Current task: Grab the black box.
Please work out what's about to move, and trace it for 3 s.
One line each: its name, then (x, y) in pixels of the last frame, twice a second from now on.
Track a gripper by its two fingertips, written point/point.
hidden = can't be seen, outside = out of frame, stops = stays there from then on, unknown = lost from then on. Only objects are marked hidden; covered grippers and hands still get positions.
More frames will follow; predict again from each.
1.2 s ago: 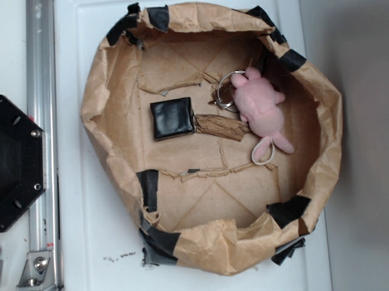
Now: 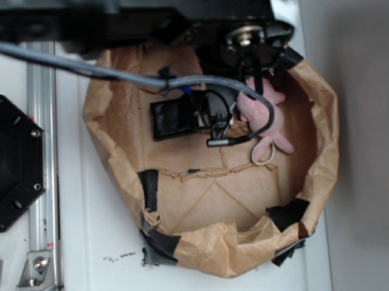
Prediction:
black robot gripper: (218, 122)/(216, 76) (200, 133)/(200, 85) (182, 144)/(184, 93) (175, 148)/(177, 97) (177, 145)/(180, 98) (179, 142)/(183, 99) (182, 139)/(186, 101)

